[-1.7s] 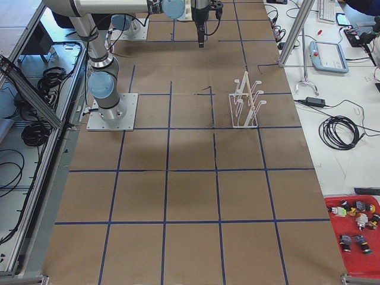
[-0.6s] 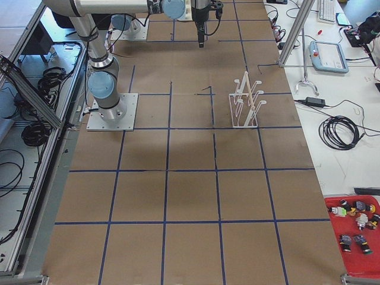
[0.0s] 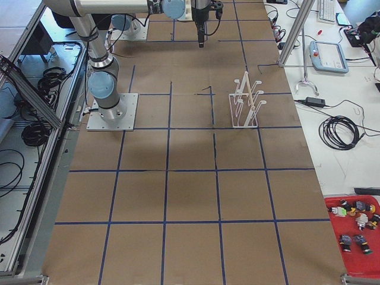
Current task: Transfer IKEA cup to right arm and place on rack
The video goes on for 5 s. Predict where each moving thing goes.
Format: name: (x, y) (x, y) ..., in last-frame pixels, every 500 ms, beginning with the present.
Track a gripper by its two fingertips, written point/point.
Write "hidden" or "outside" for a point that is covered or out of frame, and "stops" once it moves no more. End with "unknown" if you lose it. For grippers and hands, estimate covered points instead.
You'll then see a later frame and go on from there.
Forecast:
robot's left gripper: outside outside outside outside outside (202, 3)/(203, 9) (200, 7)/(201, 13) (200, 8)/(200, 14) (199, 10)/(199, 13) (200, 10)/(200, 11) (203, 2)/(203, 2)
robot's right gripper: (201, 35)/(201, 47) (201, 35)/(201, 47) (201, 35)/(201, 47) (201, 35)/(201, 47) (204, 35)/(203, 47) (210, 33)/(206, 46) (215, 25)/(208, 41) (216, 18)/(208, 34) (212, 10)/(203, 25) (210, 7)/(202, 22) (210, 6)/(202, 21)

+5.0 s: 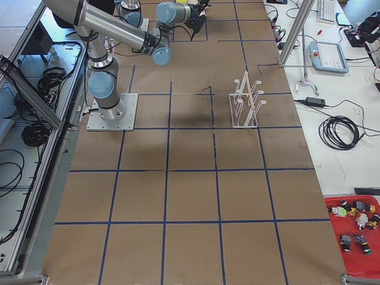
white cup: hidden hidden hidden hidden (236, 0) (228, 4) (220, 8) (218, 11) (215, 15) stops
robot's left gripper: (203, 2)/(203, 2) outside outside outside outside (223, 2)/(223, 2) (214, 9)/(214, 9) (210, 14)/(209, 14) (209, 16)/(208, 16) stops
robot's right gripper: (210, 6)/(202, 21) (210, 6)/(202, 21) (210, 5)/(202, 21) (213, 4)/(205, 20) (214, 8)/(207, 24) (218, 14)/(210, 29) (219, 15)/(211, 31) (219, 16)/(210, 31) (217, 16)/(209, 31) (216, 13)/(208, 28) (219, 12)/(210, 27)

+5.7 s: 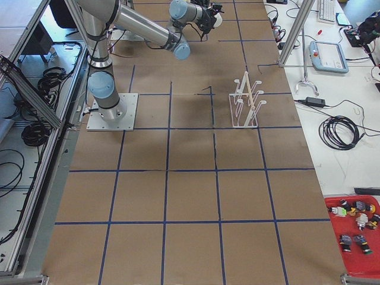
white cup: (215, 18) (215, 18) (215, 18) (216, 18) (216, 18) (221, 22) (228, 26) (237, 33) (248, 44) (259, 56) (264, 66)
robot's left gripper: (208, 17)/(207, 17) (208, 16)/(207, 16) (207, 16)/(207, 16) (208, 15)/(207, 15) (210, 14)/(206, 15) (214, 10)/(201, 12) (217, 1)/(207, 4) outside/(211, 0) outside outside outside
robot's right gripper: (223, 13)/(214, 27) (223, 14)/(215, 28) (223, 15)/(215, 27) (223, 16)/(217, 25) (222, 16)/(216, 25) (223, 15)/(217, 25) (231, 19)/(225, 29) (244, 30)/(241, 42) (257, 40)/(256, 51) (270, 51)/(271, 61) (276, 64)/(277, 72)

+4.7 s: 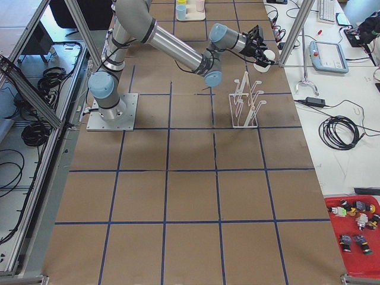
white cup: (264, 61) (263, 69) (262, 77) (261, 81) (259, 84) (258, 87) stops
robot's left gripper: outside outside outside outside outside outside/(184, 2) (181, 5)/(181, 12) (181, 9)/(181, 15) (181, 9)/(181, 15) (182, 11)/(182, 13) (183, 10)/(183, 10)
robot's right gripper: (273, 55)/(274, 64) (276, 69)/(277, 78) (272, 73)/(273, 82) (269, 74)/(270, 83) (268, 69)/(269, 81) (269, 66)/(270, 79) (272, 43)/(274, 56) (262, 25)/(263, 39) (247, 13)/(247, 31) (240, 10)/(237, 29) (233, 7)/(228, 25)

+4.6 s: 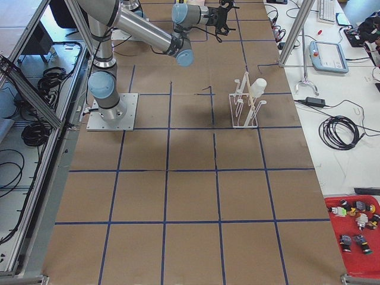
light blue cup: hidden hidden hidden hidden hidden hidden hidden (233, 1) (228, 5) (224, 10) (220, 14)
robot's left gripper: (182, 12)/(182, 13) (184, 8)/(184, 8) outside outside outside outside outside outside (221, 6)/(220, 6) (214, 13)/(214, 13) (213, 13)/(213, 13)
robot's right gripper: (239, 10)/(235, 29) (232, 8)/(227, 25) (229, 12)/(224, 29) (230, 13)/(224, 29) (230, 13)/(224, 29) (230, 13)/(224, 30) (230, 12)/(224, 29) (230, 13)/(224, 29) (230, 14)/(224, 30) (228, 13)/(222, 29) (226, 15)/(219, 29)

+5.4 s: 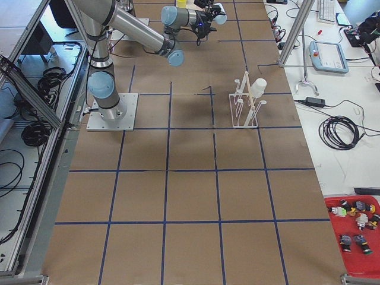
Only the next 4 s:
robot's left gripper: (212, 13)/(212, 13) (212, 13)/(212, 13) (212, 13)/(211, 13) (212, 13)/(211, 13) (212, 13)/(211, 13) (212, 13)/(211, 13) (212, 12)/(212, 12) (216, 11)/(207, 12) (219, 7)/(207, 9)
robot's right gripper: (225, 15)/(217, 29) (221, 14)/(213, 27) (224, 10)/(215, 24) (225, 11)/(216, 24) (225, 11)/(217, 24) (225, 11)/(217, 23) (225, 12)/(218, 22) (225, 12)/(218, 22) (228, 10)/(221, 20)

